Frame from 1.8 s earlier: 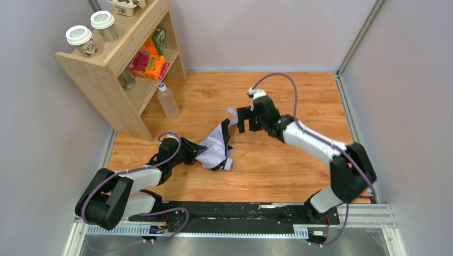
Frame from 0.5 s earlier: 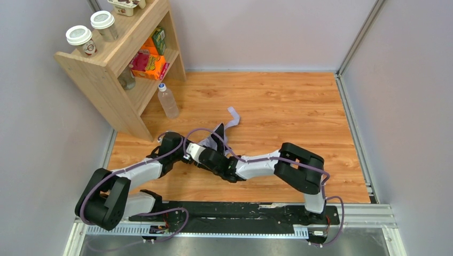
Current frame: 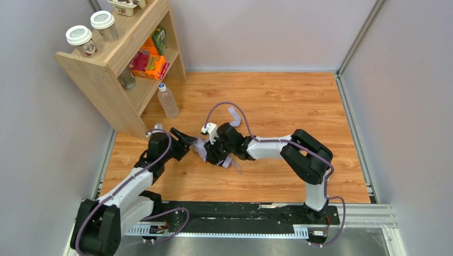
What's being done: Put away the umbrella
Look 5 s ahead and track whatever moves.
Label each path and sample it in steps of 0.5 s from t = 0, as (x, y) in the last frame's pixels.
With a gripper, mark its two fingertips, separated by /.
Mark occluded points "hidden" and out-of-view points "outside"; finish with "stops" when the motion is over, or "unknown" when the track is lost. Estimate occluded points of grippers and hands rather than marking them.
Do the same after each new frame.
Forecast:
robot's left gripper: (189, 148)/(196, 138) (194, 152)/(200, 144) (200, 153)/(203, 143) (204, 146)/(207, 137) (203, 146)/(205, 137) (207, 140)/(208, 135) (201, 149)/(205, 140) (202, 141)/(207, 129) (201, 151)/(209, 138) (208, 147)/(210, 144) (208, 149)/(209, 147)
robot's right gripper: (209, 158)/(213, 153) (209, 153)/(212, 151) (211, 153)/(213, 152) (212, 151)/(215, 150) (212, 152)/(215, 151) (213, 151)/(216, 150) (213, 157)/(216, 156) (213, 157)/(216, 156) (213, 157)/(216, 156) (213, 158)/(216, 157) (213, 159)/(224, 153)

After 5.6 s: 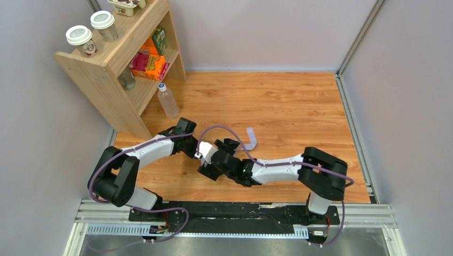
robot's left gripper: (205, 154)/(206, 152) (204, 155)/(206, 152) (194, 156)/(203, 145) (193, 148)/(200, 138) (205, 158)/(209, 145) (208, 158)/(213, 144) (212, 152)/(212, 151) (213, 152)/(213, 151) (214, 151)/(214, 151) (213, 151)/(214, 150) (200, 151)/(208, 141)
robot's right gripper: (208, 166)/(220, 149) (208, 158)/(212, 154) (209, 162)/(213, 158) (210, 157)/(213, 156) (211, 157)/(213, 156) (211, 157)/(213, 156) (212, 156)/(215, 155) (213, 154)/(225, 148) (210, 170)/(223, 153) (220, 160)/(227, 151) (216, 154)/(217, 153)

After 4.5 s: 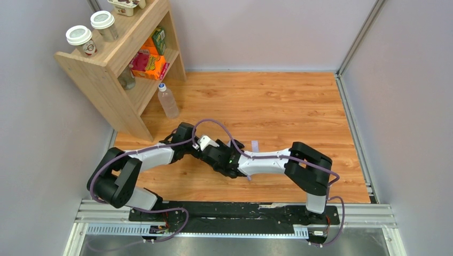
lavender and black folding umbrella: (224, 156) (219, 153) (215, 149) (214, 149) (215, 147) (218, 146) (219, 146) (218, 146) (217, 145) stops
robot's left gripper: (213, 151)/(214, 150) (200, 151)/(208, 141) (192, 152)/(199, 142) (196, 155)/(203, 144) (200, 149)/(208, 138) (207, 144)/(209, 140) (210, 145)/(212, 141) (208, 145)/(211, 141) (198, 153)/(205, 143) stops
robot's right gripper: (220, 160)/(227, 151) (215, 154)/(217, 153) (210, 152)/(212, 151) (209, 152)/(211, 151) (210, 150)/(212, 149) (214, 147)/(216, 146) (214, 157)/(229, 146) (215, 155)/(224, 148) (216, 155)/(219, 153) (212, 153)/(215, 151) (211, 154)/(213, 153)

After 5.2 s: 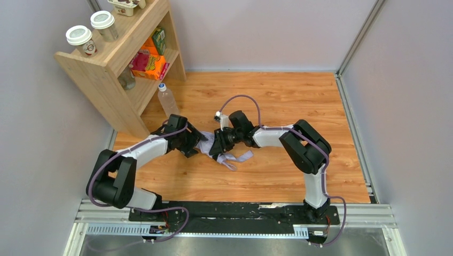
lavender and black folding umbrella: (214, 146) (214, 147) (214, 151) (214, 154) (216, 154) (217, 155) (218, 156) (218, 157) (218, 154) (216, 136) (216, 120)
robot's left gripper: (198, 151)/(206, 139) (206, 144)/(208, 140) (204, 150)/(207, 145) (203, 155)/(206, 150) (203, 154)/(206, 149) (199, 155)/(207, 144) (204, 157)/(211, 145) (209, 156)/(214, 145) (212, 148)/(214, 143) (212, 126)/(212, 121) (210, 110)/(209, 105)
robot's right gripper: (211, 154)/(213, 152) (212, 152)/(215, 151) (214, 160)/(228, 149) (207, 168)/(218, 153) (211, 161)/(214, 157) (212, 160)/(215, 157) (212, 162)/(215, 161) (212, 165)/(215, 164) (212, 162)/(215, 161) (216, 148)/(225, 141) (226, 155)/(235, 143)

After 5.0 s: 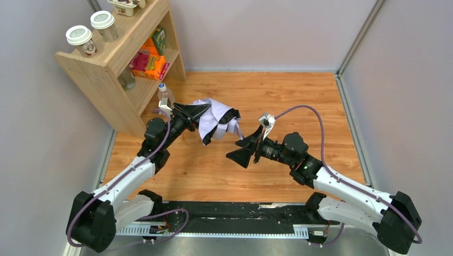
lavender and black folding umbrella: (216, 120) (214, 115) (218, 115) (222, 117) (224, 125) (221, 135) (220, 140) (218, 140) (217, 144) (216, 150) (211, 147)
robot's left gripper: (210, 110)/(209, 104) (208, 106)/(205, 101) (208, 104)/(205, 98) (216, 108)/(214, 102) (218, 117)/(219, 113) (215, 123)/(218, 121) (218, 128)/(219, 128) (221, 127)/(223, 127) (217, 130)/(220, 129) (217, 134)/(218, 134) (207, 130)/(210, 128)
robot's right gripper: (226, 154)/(235, 143) (211, 151)/(224, 136) (206, 143)/(206, 143) (213, 139)/(213, 138) (238, 163)/(255, 151) (238, 136)/(251, 124) (235, 141)/(237, 129) (216, 147)/(219, 140) (213, 149)/(217, 144) (215, 159)/(216, 155) (205, 153)/(211, 146)

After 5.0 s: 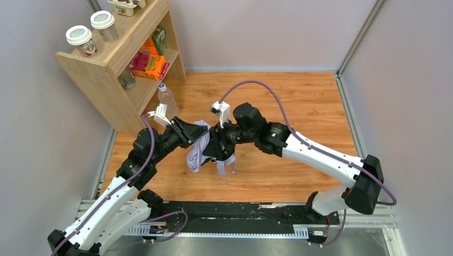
robot's left gripper: (206, 129)/(209, 127) (200, 139)/(204, 135) (202, 139)/(205, 134) (201, 140)/(204, 135) (210, 132)/(214, 127) (213, 123)/(215, 123) (208, 126)/(210, 124) (202, 133)/(204, 129) (198, 136)/(204, 127) (211, 132)/(215, 126) (211, 127)/(212, 125)
robot's right gripper: (203, 153)/(210, 145) (200, 157)/(209, 145) (198, 160)/(207, 146) (198, 158)/(202, 153) (203, 150)/(205, 147) (201, 150)/(201, 148) (192, 157)/(200, 146) (194, 154)/(205, 141) (200, 154)/(208, 144) (202, 155)/(205, 149) (199, 155)/(203, 149)

